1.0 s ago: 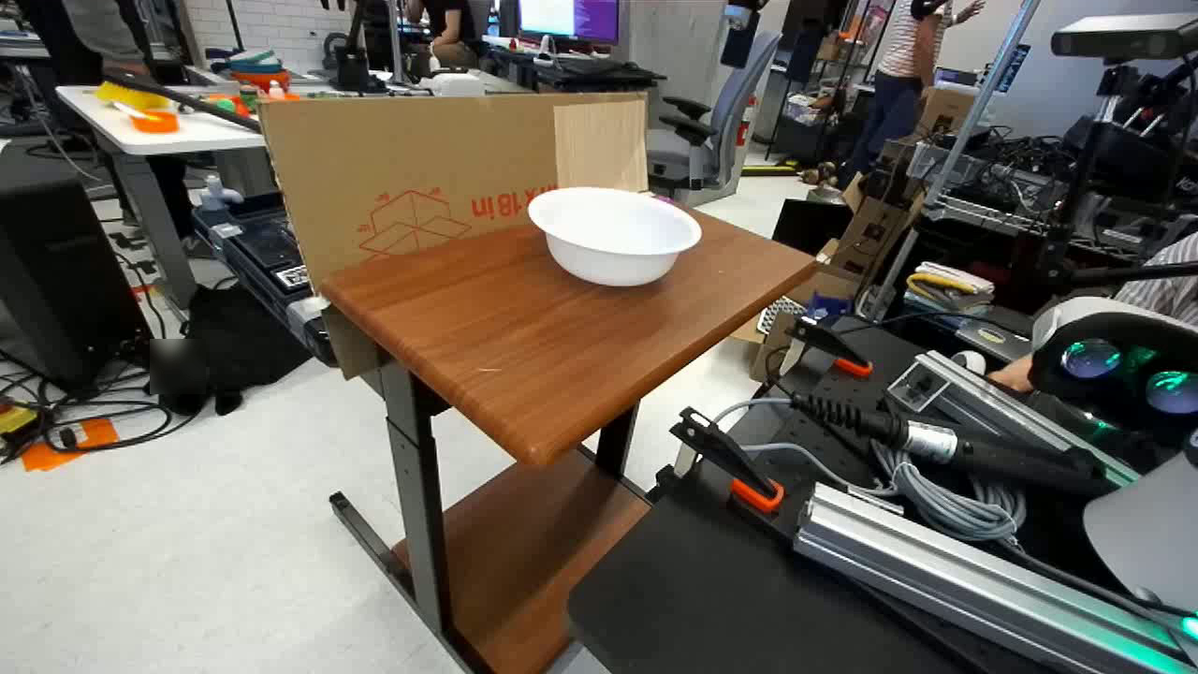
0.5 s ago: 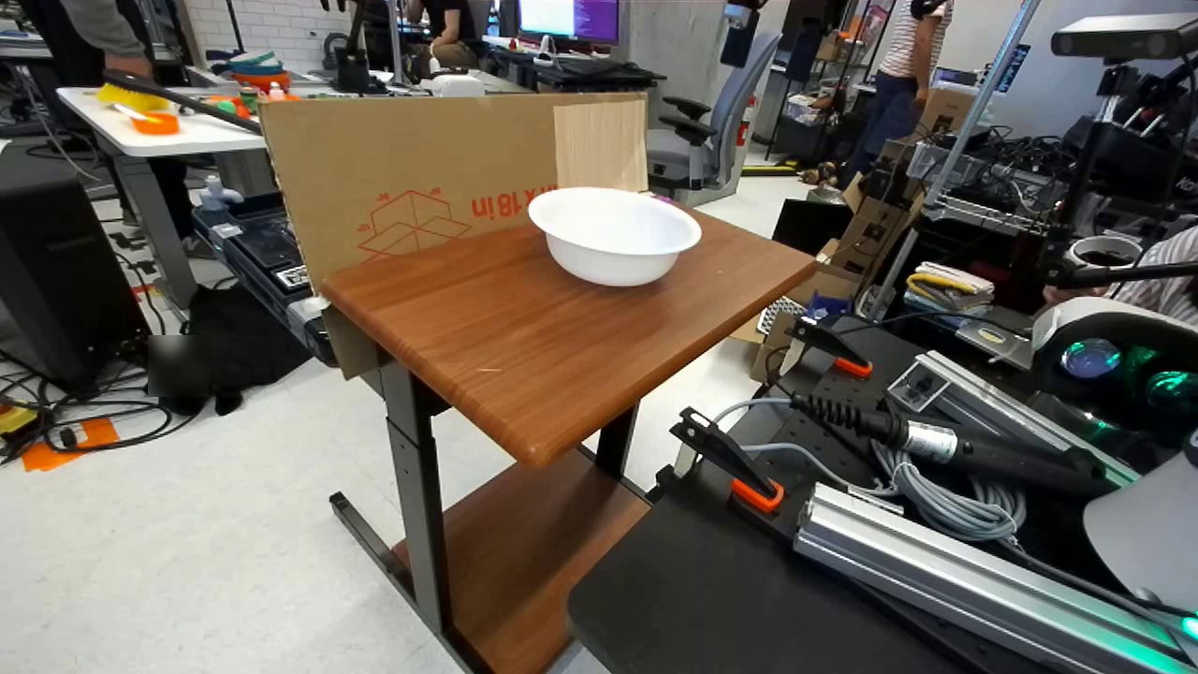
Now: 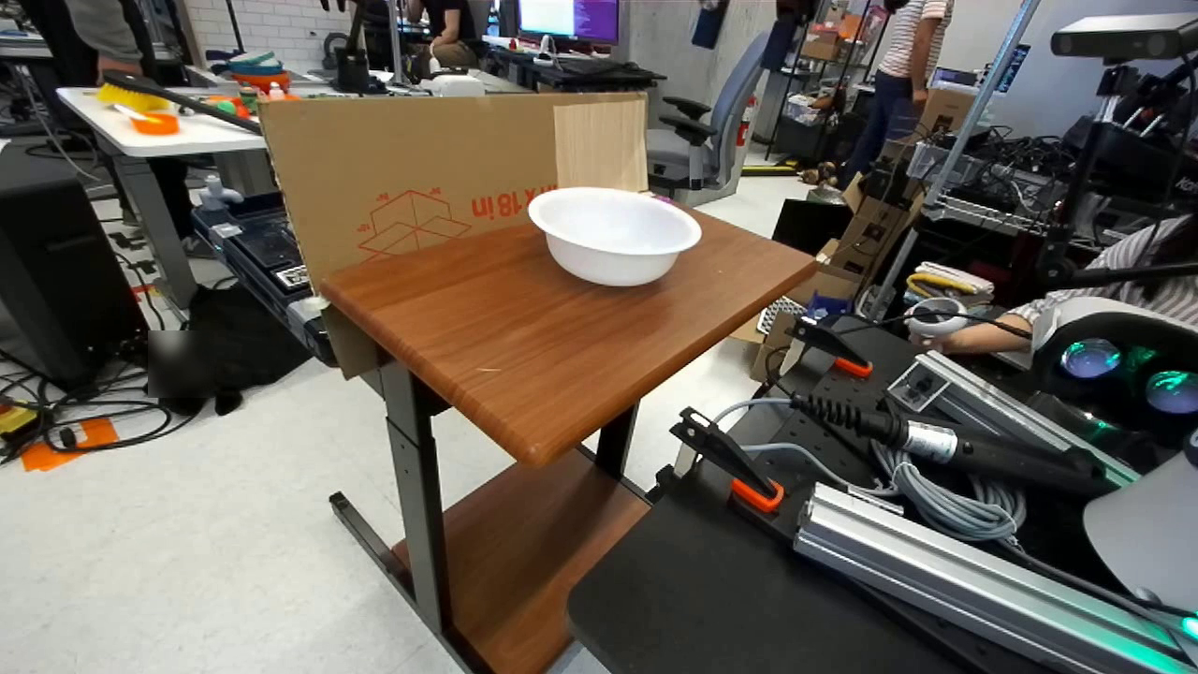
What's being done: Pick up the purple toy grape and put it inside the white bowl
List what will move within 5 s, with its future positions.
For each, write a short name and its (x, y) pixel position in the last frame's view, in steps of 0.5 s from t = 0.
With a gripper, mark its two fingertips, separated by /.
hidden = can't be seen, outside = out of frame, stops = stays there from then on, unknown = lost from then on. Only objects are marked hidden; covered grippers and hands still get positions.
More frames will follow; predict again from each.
purple toy grape: hidden hidden hidden hidden hidden hidden hidden (606, 92) (593, 126) (594, 156) (623, 176)
gripper: (767, 69)/(706, 50) (710, 121)/(646, 105) (701, 156)/(645, 146) (679, 189)/(625, 184) (700, 214)/(647, 214) (692, 221)/(664, 220) (675, 209)/(647, 205) (626, 116)/(595, 106) (586, 133)/(550, 123) (614, 172)/(579, 165) (647, 185)/(614, 180)

